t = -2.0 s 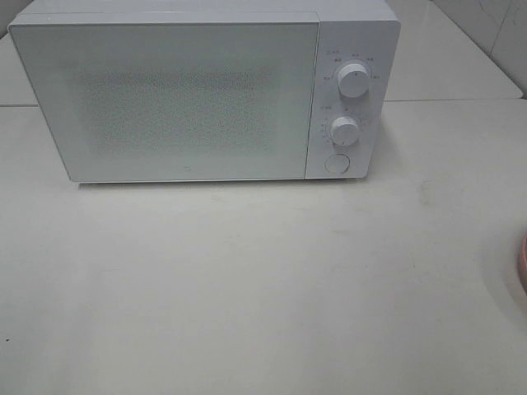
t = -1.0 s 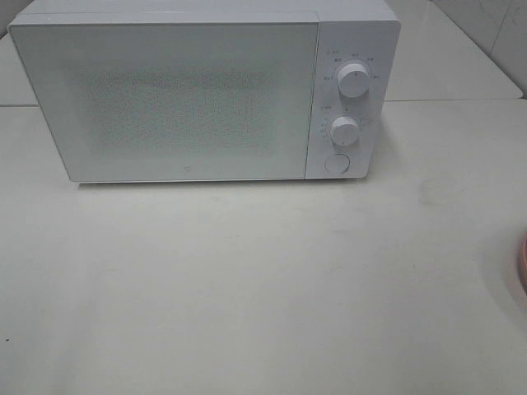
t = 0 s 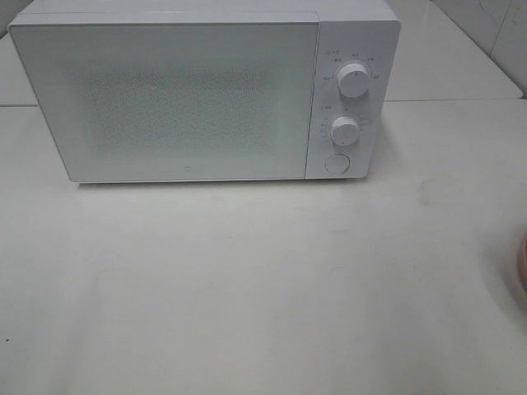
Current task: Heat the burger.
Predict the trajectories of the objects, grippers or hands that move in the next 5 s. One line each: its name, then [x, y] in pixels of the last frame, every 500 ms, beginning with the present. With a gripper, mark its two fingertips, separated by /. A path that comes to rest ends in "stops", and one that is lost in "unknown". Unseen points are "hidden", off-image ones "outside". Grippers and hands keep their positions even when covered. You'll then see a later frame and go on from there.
black robot gripper: outside [522, 103]/[525, 105] [479, 84]/[486, 83] [429, 114]/[436, 114] [396, 141]/[403, 140] [363, 167]/[371, 167] [365, 171]/[371, 168] [381, 174]/[384, 168] [383, 187]/[384, 180] [369, 187]/[370, 181] [355, 188]/[356, 181]

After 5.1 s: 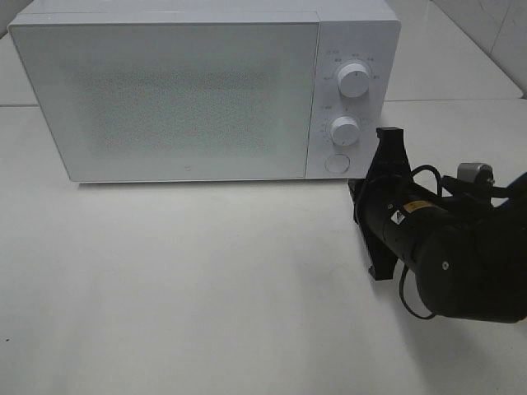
white microwave door: [175, 102] [175, 102] [175, 102] [175, 102] [175, 102] [175, 102] [165, 121] [131, 159] [102, 175] [97, 178] [97, 178]
black robot gripper: [352, 188]/[353, 181] [342, 176]/[343, 171] [325, 170]/[327, 165] [332, 163]/[334, 158] [335, 165]/[337, 160] [332, 163]/[333, 158] [332, 163]/[333, 158] [332, 161]/[333, 157] [333, 162]/[334, 157] [334, 169]/[336, 164] [331, 190]/[335, 185]

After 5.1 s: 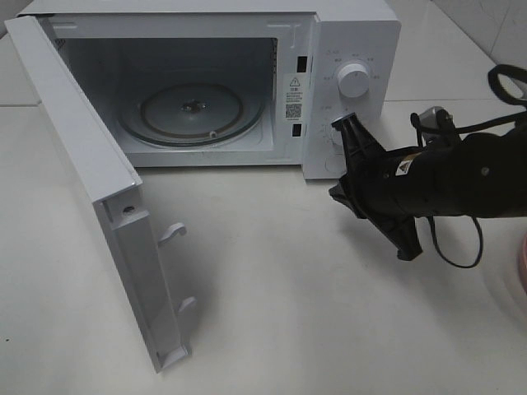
black robot gripper: [331, 194]/[334, 189] [352, 243]/[357, 240] [423, 268]/[438, 264] [495, 275]/[524, 269] [502, 270]/[525, 263] [497, 283]/[525, 275] [493, 297]/[525, 286] [510, 297]/[525, 288] [525, 293]/[525, 286] [525, 288]/[525, 281] [525, 278]/[525, 272]

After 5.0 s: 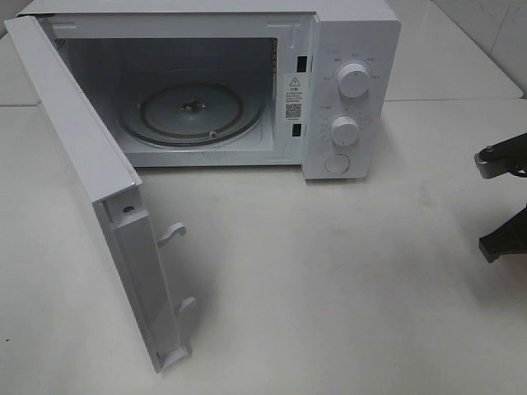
pink plate: hidden hidden hidden hidden [465, 196] [413, 191] [359, 192] [311, 191] [290, 191] [276, 194] [262, 188]
burger with lettuce: hidden hidden hidden hidden [464, 151] [400, 145] [337, 148] [281, 149] [255, 154] [241, 160] [230, 156]
black robot gripper: [525, 278]/[525, 272] [525, 267]/[525, 261] [513, 257]/[513, 249] [496, 248]/[496, 239] [479, 239]/[479, 229] [435, 235]/[435, 225] [391, 234]/[391, 224] [352, 232]/[352, 222] [338, 228]/[338, 218] [331, 225]/[333, 216] [318, 217]/[322, 208]

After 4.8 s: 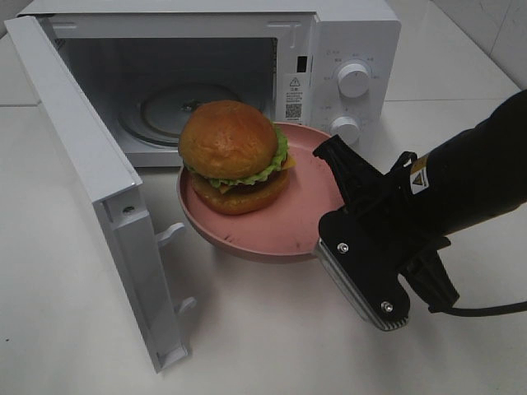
pink plate: [268, 190] [254, 185] [233, 164] [211, 144] [199, 130] [190, 120] [182, 115] [182, 112] [186, 111] stops
burger with lettuce: [235, 157] [223, 154] [202, 135] [184, 116] [174, 103] [167, 93] [159, 88] [161, 86] [165, 85] stops
black robot gripper: [325, 221]/[329, 211] [308, 212]/[311, 203] [279, 187]/[282, 179] [250, 161]/[252, 153] [231, 142]/[233, 135] [218, 129]/[221, 122] [207, 123]/[210, 117] [205, 123]/[207, 113] [218, 144]/[219, 104] [245, 194]/[230, 107] [275, 206]/[262, 111]

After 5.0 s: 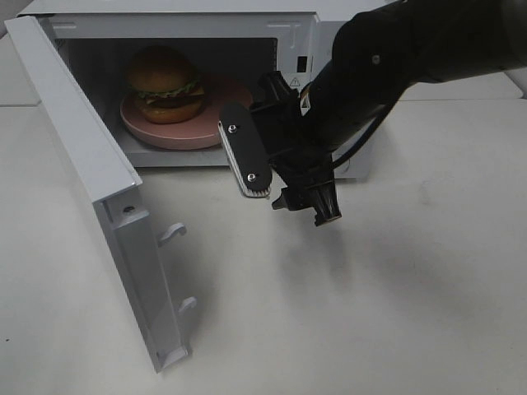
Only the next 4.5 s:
black robot gripper: [275, 206]/[262, 111] [314, 222]/[317, 123] [358, 236]/[380, 163] [460, 276]/[496, 201] outside outside outside outside outside outside

